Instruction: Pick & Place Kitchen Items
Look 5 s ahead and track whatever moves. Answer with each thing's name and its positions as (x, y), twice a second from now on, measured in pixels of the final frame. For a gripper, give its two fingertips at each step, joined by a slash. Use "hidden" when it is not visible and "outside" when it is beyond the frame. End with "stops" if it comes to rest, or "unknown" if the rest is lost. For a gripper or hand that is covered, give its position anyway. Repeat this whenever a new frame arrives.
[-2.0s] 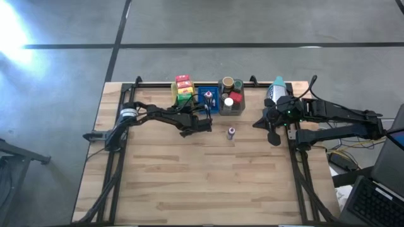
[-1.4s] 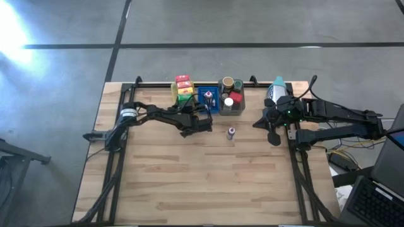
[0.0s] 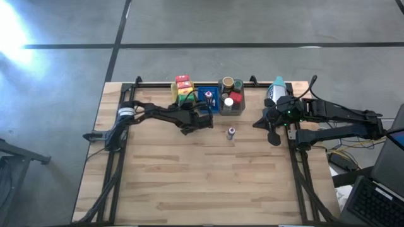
robot's left gripper: (178, 95)/(194, 93) (177, 91)/(193, 89) (175, 84)/(192, 83) (185, 97)/(200, 100) (194, 107)/(207, 114) (200, 110)/(210, 121) (200, 110)/(208, 122) (193, 112)/(198, 119) (189, 117)/(192, 124) (186, 118)/(189, 126) (185, 118)/(186, 125)
robot's right gripper: (253, 127)/(253, 127) (253, 127)/(253, 127) (253, 127)/(253, 127) (253, 127)/(253, 127) (253, 127)/(253, 127) (253, 127)/(253, 127) (251, 126)/(251, 126) (245, 120)/(245, 120) (241, 126)/(241, 125) (237, 133)/(238, 127) (237, 133)/(239, 127)

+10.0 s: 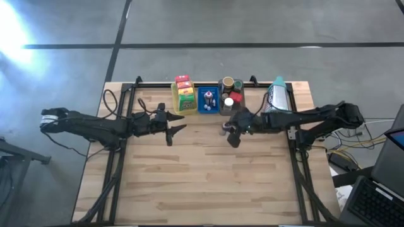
small purple bottle with white cap: (224, 129) (218, 112) (212, 103) stops
spice jar with white lid: (228, 105) hidden hidden hidden hidden hidden hidden hidden hidden hidden (239, 105)
robot's right gripper: (225, 129)/(227, 125) (218, 112)/(220, 108) (211, 102)/(213, 98) (213, 102)/(215, 98) (214, 104)/(216, 100) (214, 105)/(216, 101) (214, 105)/(216, 102) (212, 106)/(215, 103) (211, 107)/(213, 102) (211, 107)/(214, 102) (212, 101)/(215, 96)

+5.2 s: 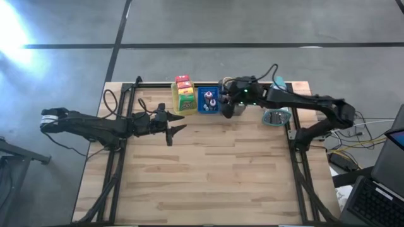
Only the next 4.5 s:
robot's left gripper: (184, 117)/(186, 125) (184, 118)/(185, 126) (175, 132)/(175, 132) (166, 131)/(166, 131) (163, 133)/(163, 133) (163, 136)/(163, 137) stops
robot's right gripper: (216, 99)/(219, 94) (226, 108)/(228, 102) (236, 127)/(236, 126) (249, 125)/(249, 125) (258, 126)/(258, 126) (259, 120)/(259, 120) (256, 123)/(256, 123) stops

